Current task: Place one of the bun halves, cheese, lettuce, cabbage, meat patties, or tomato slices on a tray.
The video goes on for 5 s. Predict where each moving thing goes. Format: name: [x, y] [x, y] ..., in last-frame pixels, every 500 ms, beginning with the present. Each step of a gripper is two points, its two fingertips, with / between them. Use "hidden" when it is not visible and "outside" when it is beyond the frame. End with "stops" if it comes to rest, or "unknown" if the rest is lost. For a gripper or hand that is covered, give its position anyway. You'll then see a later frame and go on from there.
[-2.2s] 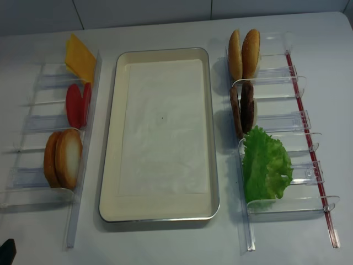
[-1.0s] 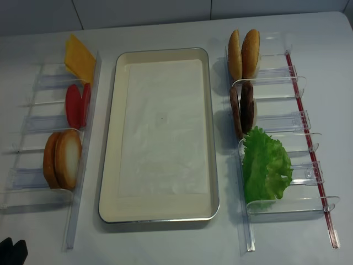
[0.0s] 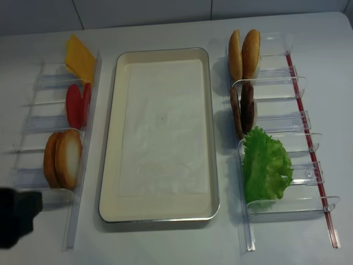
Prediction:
black gripper: [39, 210]/[10, 209] [58, 170]/[30, 173] [66, 132]/[35, 133] [67, 131]/[37, 132] [68, 131]/[38, 132] [68, 130]/[39, 131] [69, 130]/[40, 131] [72, 131]/[44, 132] [78, 134]/[50, 135] [79, 139]/[52, 139] [79, 146]/[52, 145]

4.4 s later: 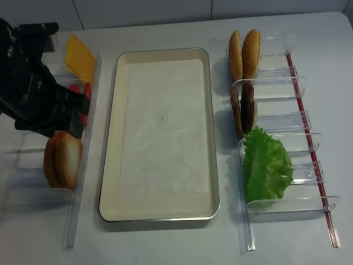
black gripper: [79, 138]/[52, 137] [79, 144]/[52, 144] [78, 151]/[52, 150] [77, 155]/[51, 154] [76, 156]/[49, 154] [79, 155]/[52, 155] [83, 154]/[56, 155] [85, 154]/[57, 156] [83, 154]/[55, 156] stops

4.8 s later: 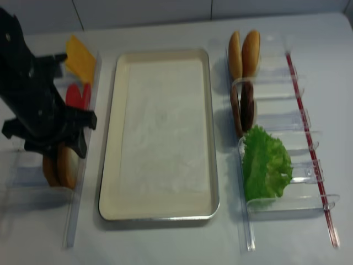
bun half with pale cut face: [69, 159] [71, 154] [73, 148] [98, 141] [142, 142] [167, 155] [168, 158] [163, 163] stops
brown bun half: [54, 160] [58, 161] [62, 161] [64, 161] stops
black gripper: [84, 158]/[55, 160] [78, 153]/[56, 154] [73, 148]/[56, 148] [92, 141]/[79, 143] [135, 142]/[125, 146] [160, 153]/[150, 157] [161, 155]/[151, 160] [148, 137]/[126, 142] [104, 158]/[81, 168] [54, 203]/[31, 215] [29, 218]/[2, 225]

